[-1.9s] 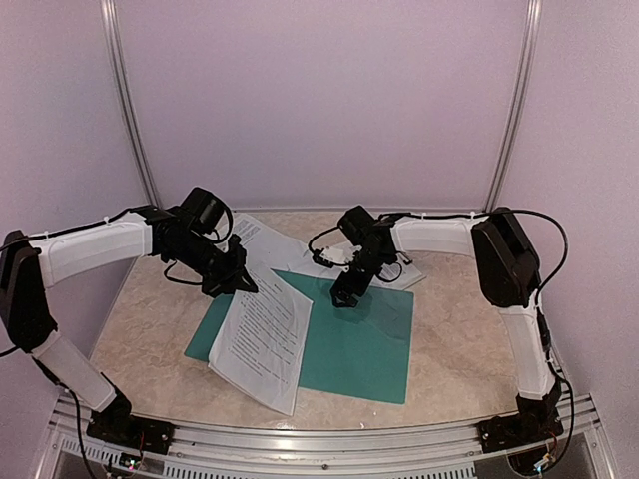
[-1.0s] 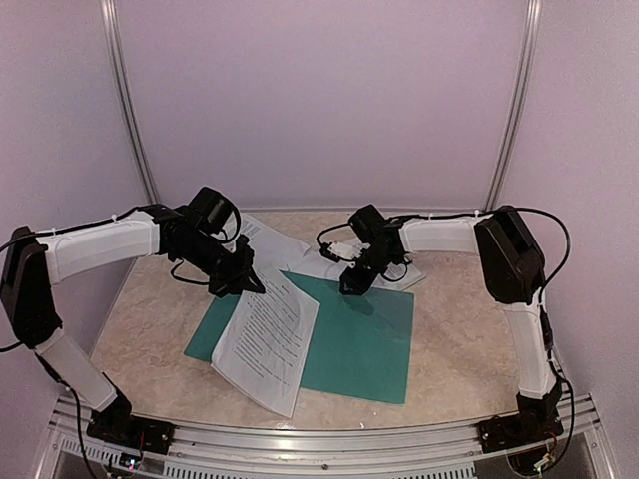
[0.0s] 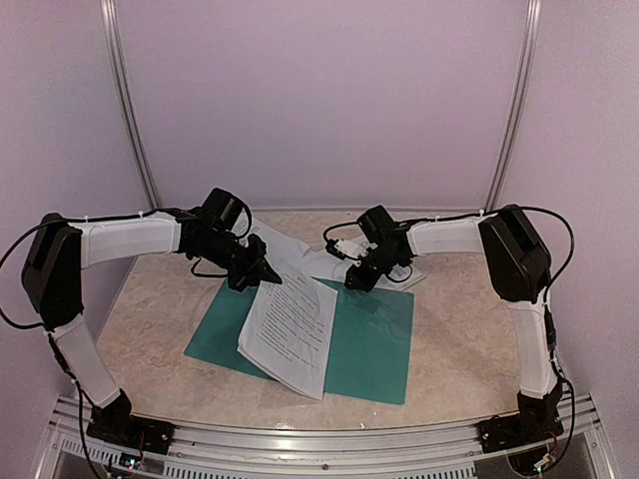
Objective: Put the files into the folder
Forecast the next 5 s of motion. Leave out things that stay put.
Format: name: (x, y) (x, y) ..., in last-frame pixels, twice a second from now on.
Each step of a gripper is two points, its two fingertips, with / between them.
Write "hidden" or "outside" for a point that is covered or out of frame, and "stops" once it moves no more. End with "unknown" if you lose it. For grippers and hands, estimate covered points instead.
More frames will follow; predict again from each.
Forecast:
white printed paper stack: (291, 327) (278, 326) (277, 327) (277, 328) (276, 329) (275, 330) (275, 330) (278, 329) (282, 328) stops
robot's left gripper: (280, 282)/(280, 282) (268, 277)/(268, 277) (266, 279)/(266, 279) (267, 280)/(267, 280) (268, 281)/(268, 281) (267, 285)/(267, 285) (265, 282)/(265, 282) (266, 283)/(266, 283) (275, 280)/(275, 280) (271, 284)/(271, 284) (269, 281)/(269, 281)
robot's right gripper: (349, 287)/(352, 282) (343, 304)/(360, 280) (342, 301)/(354, 283) (344, 296)/(351, 285) (334, 299)/(357, 279) (330, 300)/(356, 284) (338, 301)/(355, 290) (350, 294)/(354, 291) (343, 303)/(365, 287) (344, 308)/(363, 289) (344, 305)/(356, 292)

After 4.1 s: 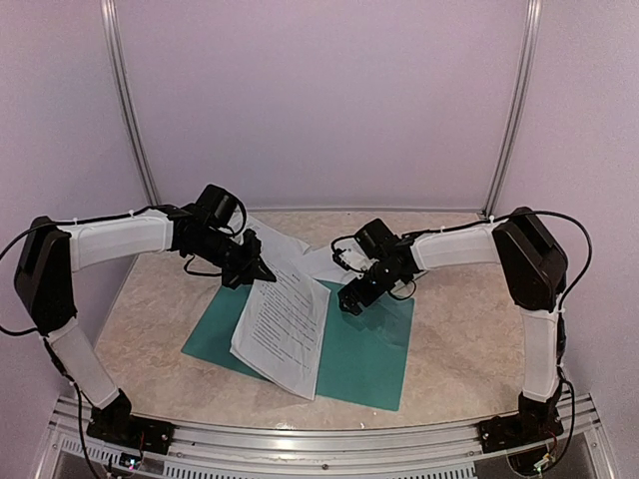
robot's left gripper: (275, 280)/(275, 280) (270, 281)/(270, 281) (269, 281)/(269, 281) (273, 284)/(273, 284) (284, 277)/(284, 277) (288, 283)/(288, 283) (289, 283)/(289, 283) (280, 278)/(280, 278) (286, 282)/(286, 282) (275, 275)/(275, 275) (283, 289)/(283, 289)
robot's right gripper: (343, 307)/(368, 287) (344, 307)/(362, 290) (344, 304)/(355, 292) (345, 299)/(352, 292) (346, 298)/(351, 293) (346, 298)/(351, 293) (346, 298)/(351, 293) (347, 298)/(351, 294) (349, 298)/(352, 295) (354, 311)/(376, 289) (372, 325)/(395, 299)

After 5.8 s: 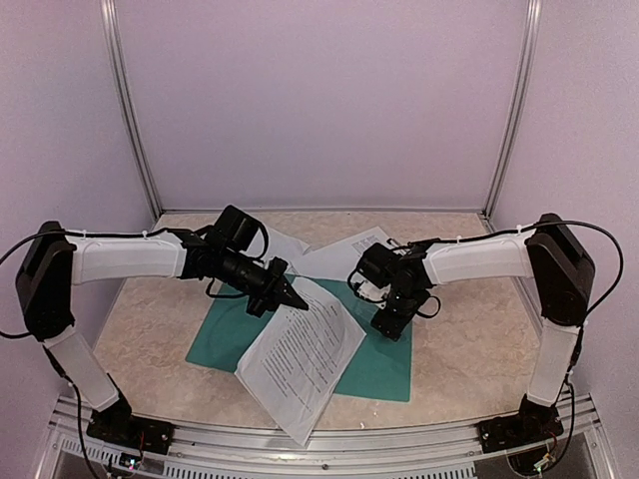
white printed paper stack: (302, 357) (306, 350) (293, 326) (293, 326) (293, 334) stops
robot's left gripper: (307, 308)/(307, 308) (301, 303)/(301, 303) (282, 277)/(282, 277) (279, 278)/(279, 278) (274, 291)/(274, 291) stops
robot's right gripper: (386, 333)/(403, 311) (383, 322)/(403, 299) (382, 324)/(405, 298) (371, 329)/(394, 299) (373, 320)/(393, 289) (375, 315)/(393, 283) (375, 309)/(390, 276) (373, 309)/(389, 275) (368, 316)/(386, 281) (375, 307)/(391, 272) (377, 304)/(392, 270)

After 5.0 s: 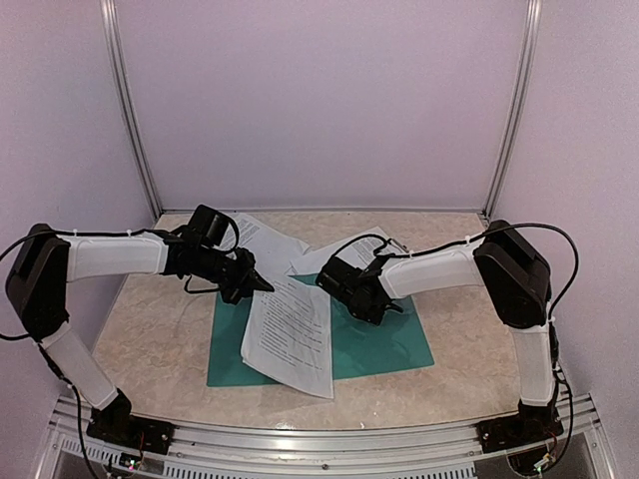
white printed paper stack: (289, 334) (297, 330) (305, 326) (321, 324) (337, 324) (351, 323) (353, 322) stops
robot's left gripper: (272, 289)/(272, 289) (279, 285)/(279, 285) (288, 284)/(288, 284) (306, 284)/(306, 284) (317, 291)/(317, 291) (319, 295)/(319, 295) (320, 295)/(320, 295) (320, 295)/(320, 295) (319, 296)/(319, 296) (322, 293)/(322, 293) (326, 296)/(326, 296)
robot's right gripper: (377, 304)/(392, 270) (377, 304)/(393, 270) (377, 302)/(393, 268) (377, 302)/(393, 268) (377, 302)/(393, 268) (378, 302)/(393, 267) (377, 307)/(394, 272) (383, 295)/(417, 269) (406, 274)/(439, 273) (389, 279)/(417, 283) (384, 278)/(409, 284)

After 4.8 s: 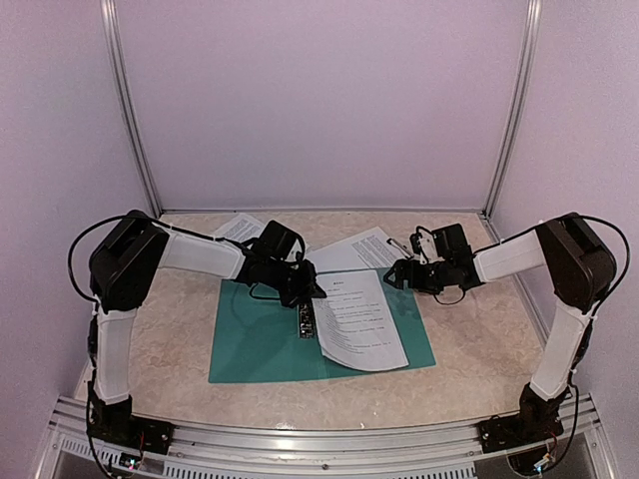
white printed paper stack: (356, 321) (359, 317) (352, 332) (356, 326) (360, 322) (364, 320) stops
robot's left gripper: (325, 296)/(325, 296) (329, 296)/(329, 296) (326, 306)/(326, 306) (328, 298)/(328, 298) (330, 299)/(330, 299) (332, 299)/(332, 299) (335, 298)/(335, 298) (338, 294)/(338, 294) (331, 303)/(336, 299) (329, 312)/(331, 310) (331, 315)/(331, 315)

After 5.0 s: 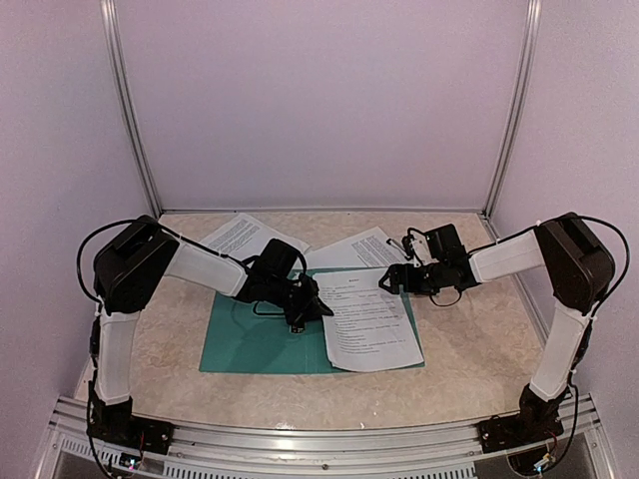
white printed paper stack: (366, 319) (362, 323) (356, 328) stops
robot's left gripper: (331, 315)/(331, 315) (327, 318)/(327, 318) (321, 320)/(321, 320) (321, 317)/(321, 317) (328, 318)/(328, 318) (326, 318)/(326, 318) (323, 316)/(326, 314) (308, 314)/(323, 305) (252, 282)/(289, 272) (203, 275)/(234, 261) (239, 314)/(259, 304)
robot's right gripper: (380, 284)/(406, 286) (379, 285)/(405, 286) (377, 283)/(403, 285) (376, 283)/(402, 285) (376, 283)/(402, 284) (376, 283)/(402, 284) (376, 283)/(402, 284) (377, 283)/(403, 285) (359, 269)/(390, 261) (294, 297)/(314, 280) (285, 296)/(299, 287)

